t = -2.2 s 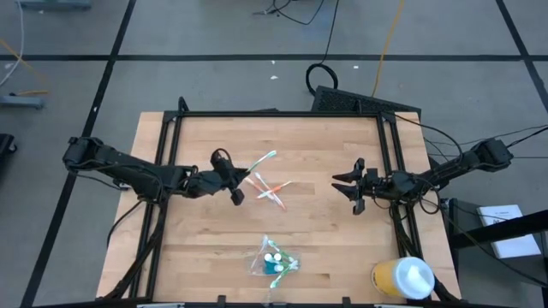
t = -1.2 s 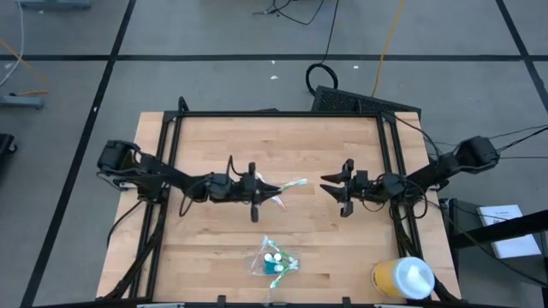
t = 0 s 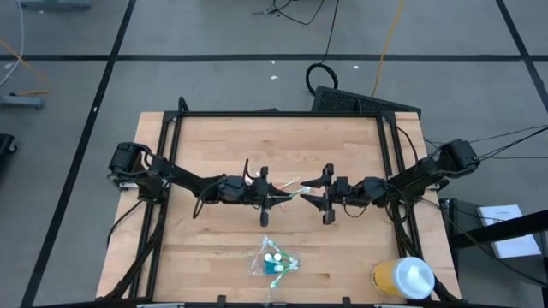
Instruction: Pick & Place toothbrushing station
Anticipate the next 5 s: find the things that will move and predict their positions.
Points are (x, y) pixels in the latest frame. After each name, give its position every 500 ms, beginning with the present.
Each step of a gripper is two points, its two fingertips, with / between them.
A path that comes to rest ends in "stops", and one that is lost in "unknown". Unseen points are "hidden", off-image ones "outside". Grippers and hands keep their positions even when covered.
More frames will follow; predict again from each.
green and white toothbrush: (289, 195) (290, 193) (290, 195) (289, 196) (295, 216) (290, 234) (293, 243) (296, 252) stops
robot's left gripper: (291, 196)/(291, 197) (291, 194)/(291, 194) (291, 195)/(291, 195) (290, 194)/(290, 199) (276, 183)/(277, 194) (274, 177)/(277, 189) stops
robot's right gripper: (300, 194)/(300, 184) (297, 193)/(297, 186) (297, 190)/(297, 189) (298, 194)/(298, 194) (300, 206)/(300, 205) (294, 226)/(294, 225) (299, 253)/(299, 252) (302, 247)/(302, 247) (299, 247)/(299, 247) (297, 244)/(296, 242) (297, 249)/(293, 241)

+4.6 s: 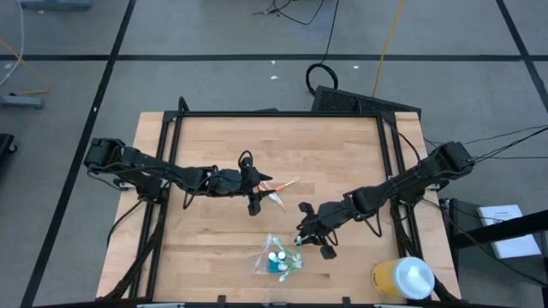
orange and white toothbrush: (258, 187) (258, 187) (258, 187) (258, 187) (258, 187) (258, 187) (261, 185) (265, 186) (270, 186) (274, 187) (275, 187)
robot's left gripper: (272, 178)/(275, 189) (272, 178)/(275, 189) (266, 181)/(269, 192) (244, 172)/(246, 182) (251, 178)/(250, 188) (255, 181)/(253, 191) (251, 189)/(251, 189) (251, 176)/(251, 177) (271, 187)/(271, 187) (277, 188)/(277, 189) (278, 188)/(278, 189)
robot's right gripper: (297, 245)/(296, 242) (296, 249)/(292, 240) (303, 248)/(298, 239) (303, 246)/(299, 237) (303, 246)/(299, 237) (303, 246)/(299, 237) (303, 246)/(299, 237) (301, 240)/(297, 232) (288, 197)/(289, 189) (282, 190)/(283, 181) (281, 183)/(282, 178)

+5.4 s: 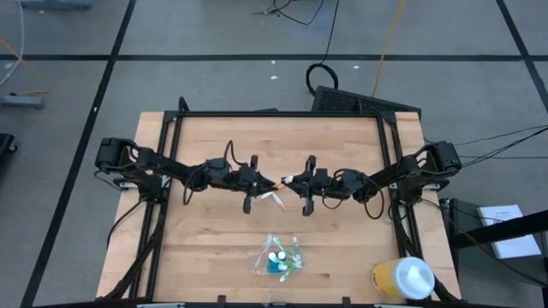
orange and white toothbrush: (277, 187) (273, 185) (274, 190) (275, 194) (274, 195) (274, 196) (274, 197) (274, 197) (274, 197) (274, 197) (259, 202)
robot's left gripper: (278, 187)/(278, 188) (276, 187)/(276, 190) (274, 186)/(274, 189) (274, 182)/(274, 185) (274, 189)/(273, 197) (276, 186)/(275, 196) (278, 188)/(277, 197) (280, 189)/(279, 198) (280, 187)/(279, 197) (280, 192)/(280, 193) (270, 196)/(270, 197)
robot's right gripper: (282, 181)/(282, 180) (277, 179)/(277, 179) (276, 184)/(276, 184) (276, 188)/(276, 188) (276, 190)/(276, 190) (275, 189)/(275, 189) (275, 191)/(275, 191) (275, 191)/(275, 191) (275, 191)/(275, 191) (275, 191)/(275, 191) (287, 195)/(287, 190)

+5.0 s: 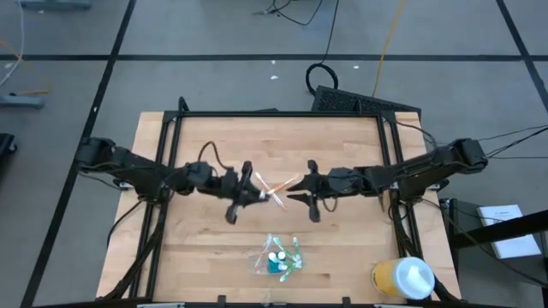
orange and white toothbrush: (259, 202) (239, 247) (249, 256) (257, 255) (260, 253) stops
robot's left gripper: (270, 196)/(270, 197) (249, 246)/(249, 247) (258, 259)/(258, 260) (263, 255)/(263, 256) (264, 251)/(264, 252) (265, 250)/(265, 251) (265, 243)/(264, 256) (249, 197)/(254, 211) (253, 177)/(257, 188) (254, 179)/(259, 190) (262, 188)/(267, 198)
robot's right gripper: (287, 195)/(287, 190) (296, 191)/(296, 186) (296, 190)/(296, 185) (296, 192)/(296, 186) (296, 192)/(296, 186) (296, 192)/(296, 186) (296, 192)/(296, 186) (296, 192)/(296, 187) (296, 188)/(296, 183) stops

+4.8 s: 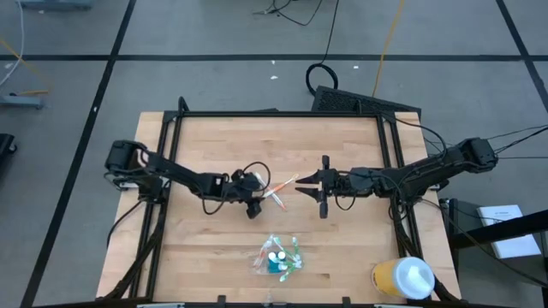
orange and white toothbrush: (279, 187) (280, 187) (280, 182) (280, 174) (280, 166) (284, 170) (285, 179) (279, 185) (279, 192) (280, 194) (285, 198)
robot's left gripper: (259, 187)/(264, 197) (260, 188)/(265, 197) (262, 193)/(263, 193) (264, 191)/(264, 192) (258, 174)/(258, 174) (268, 183)/(269, 183) (270, 192)/(270, 193) (266, 197)/(266, 197) (265, 203)/(265, 203) stops
robot's right gripper: (296, 187)/(296, 182) (296, 187)/(296, 182) (296, 187)/(296, 182) (296, 188)/(297, 182) (297, 190)/(298, 185) (295, 189)/(296, 184) (291, 187)/(292, 179) (284, 191)/(284, 181) (285, 190)/(285, 180) (285, 190)/(285, 189) (289, 194)/(289, 193)

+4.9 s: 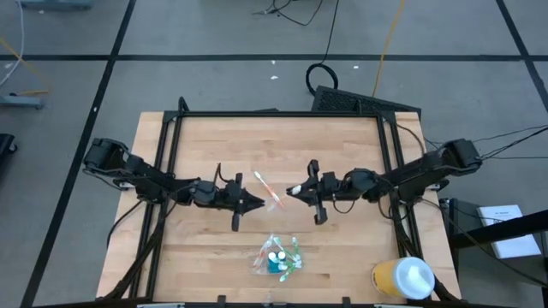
orange and white toothbrush: (284, 198) (289, 196) (289, 196) (289, 196) (289, 198) (274, 205) (255, 214) (242, 236) (244, 244) (248, 248) (253, 252)
robot's left gripper: (265, 202)/(265, 204) (272, 193)/(272, 203) (283, 185)/(282, 199) (299, 187)/(298, 201) (300, 182)/(300, 196) (298, 195)/(298, 195) (274, 210)/(274, 210) (252, 240)/(252, 241) (260, 247)/(260, 247) stops
robot's right gripper: (287, 192)/(287, 192) (292, 188)/(292, 188) (291, 188)/(291, 188) (291, 188)/(291, 188) (291, 192)/(291, 191) (291, 192)/(291, 188) (299, 194)/(299, 183) stops

